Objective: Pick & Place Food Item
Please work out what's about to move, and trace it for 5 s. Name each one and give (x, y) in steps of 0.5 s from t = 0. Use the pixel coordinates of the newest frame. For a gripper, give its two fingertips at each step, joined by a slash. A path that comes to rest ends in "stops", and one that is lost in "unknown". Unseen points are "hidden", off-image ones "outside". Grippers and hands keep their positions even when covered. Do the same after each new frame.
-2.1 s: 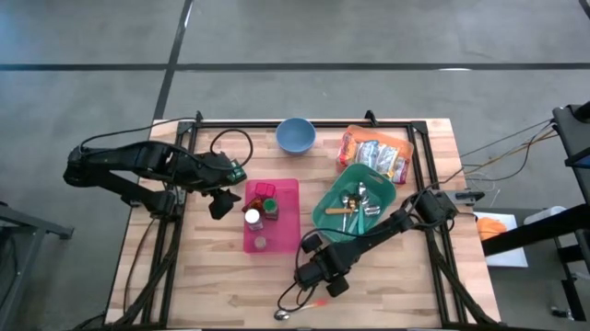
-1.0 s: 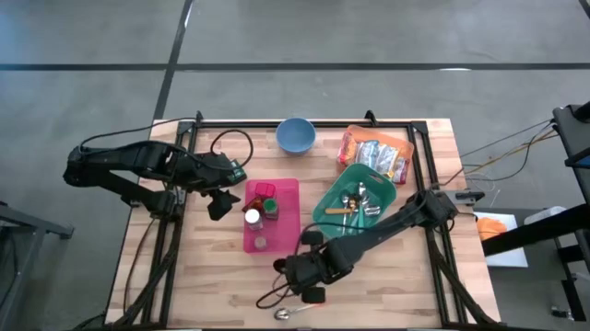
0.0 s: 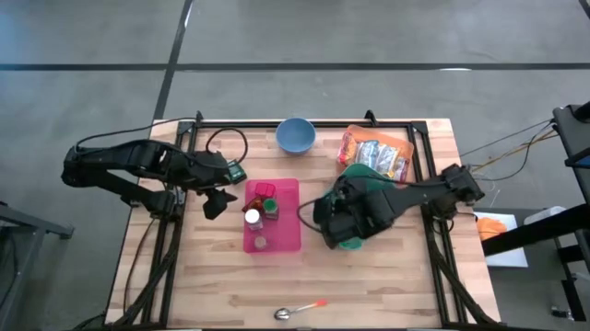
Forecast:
robot's right gripper: (339, 207)/(339, 207) (355, 204)/(355, 204) (359, 203)/(359, 203) (357, 206)/(357, 206) (355, 212)/(355, 212) (352, 212)/(352, 212) (343, 211)/(353, 210) (330, 214)/(339, 206) (324, 267)/(324, 253) (315, 301)/(311, 287) (300, 325)/(294, 312)

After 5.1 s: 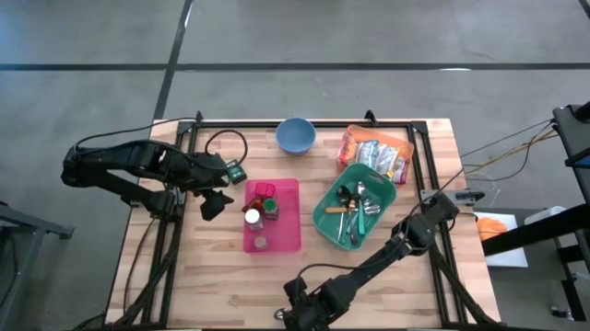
robot's right gripper: (299, 325)/(293, 312) (297, 318)/(292, 305) (298, 313)/(295, 300) (296, 305)/(296, 305) (295, 302)/(295, 302) (295, 301)/(295, 301) (292, 304)/(296, 297) (285, 299)/(287, 294) (286, 305)/(287, 302) (285, 315)/(289, 302) (289, 308)/(290, 301)

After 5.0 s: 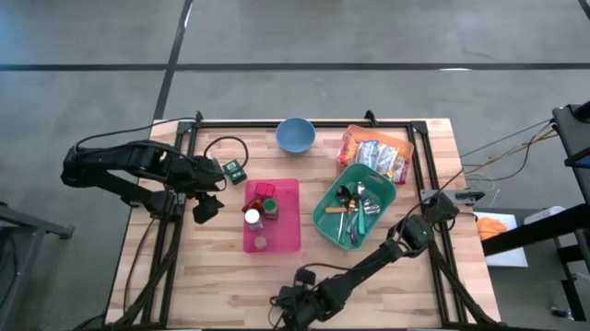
robot's right gripper: (289, 308)/(290, 301) (293, 306)/(294, 304) (292, 305)/(292, 305) (293, 300)/(293, 300) (287, 298)/(287, 298) (303, 271)/(303, 271) (322, 217)/(322, 217) (352, 206)/(352, 206) (351, 208)/(351, 208) (353, 201)/(353, 201) (354, 202)/(354, 202)

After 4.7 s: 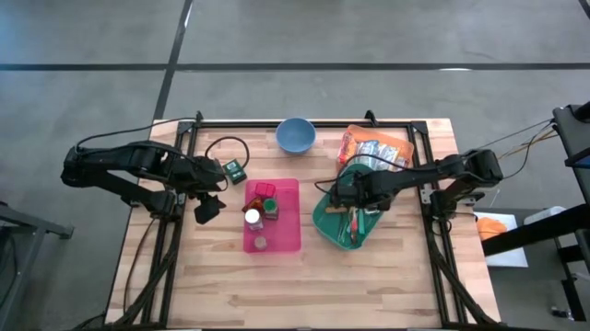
robot's left gripper: (221, 191)/(225, 206) (228, 190)/(232, 205) (228, 189)/(233, 202) (229, 183)/(234, 197) (230, 175)/(236, 188) (228, 164)/(235, 176) (230, 158)/(225, 173) (238, 165)/(232, 178) (236, 164)/(228, 176) (235, 166)/(226, 178) (233, 168)/(224, 179)
robot's right gripper: (353, 201)/(353, 201) (354, 202)/(354, 202) (350, 202)/(350, 202) (343, 209)/(348, 208) (326, 198)/(337, 193) (324, 188)/(334, 180) (324, 187)/(331, 175) (338, 196)/(344, 183) (343, 197)/(349, 185) (342, 198)/(349, 187) (341, 201)/(347, 189)

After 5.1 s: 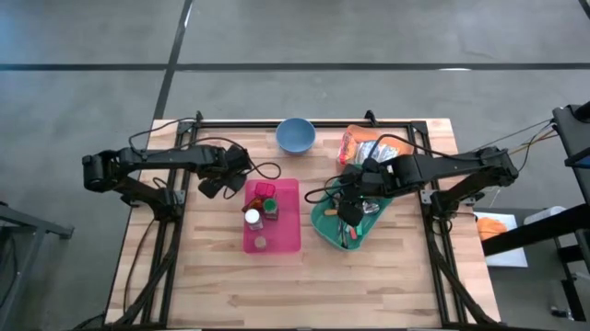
robot's left gripper: (233, 168)/(224, 179) (236, 169)/(226, 180) (240, 173)/(230, 184) (239, 178)/(230, 190) (241, 175)/(228, 192) (242, 176)/(234, 190) (238, 180)/(227, 191) (239, 173)/(228, 184) (245, 169)/(230, 185) (248, 162)/(239, 180) (244, 158)/(236, 176)
robot's right gripper: (341, 201)/(348, 189) (341, 203)/(348, 191) (339, 203)/(346, 191) (339, 205)/(346, 194) (340, 209)/(346, 197) (340, 211)/(346, 199) stops

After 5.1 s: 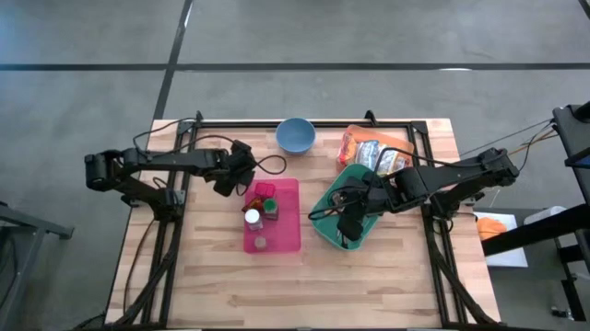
robot's left gripper: (245, 158)/(236, 176) (246, 156)/(237, 174) (239, 167)/(227, 183) (243, 167)/(229, 181) (242, 168)/(227, 180) (236, 168)/(228, 178) (234, 159)/(231, 172) (239, 140)/(244, 154) (271, 145)/(276, 159) (293, 144)/(300, 158) (292, 142)/(299, 156)
robot's right gripper: (339, 215)/(345, 203) (338, 215)/(345, 203) (338, 215)/(344, 204) (338, 217)/(345, 205) (339, 221)/(345, 209) (339, 222)/(345, 210) (335, 212)/(344, 202) (314, 183)/(324, 179) (294, 154)/(303, 154) (297, 152)/(306, 152) (297, 151)/(306, 151)

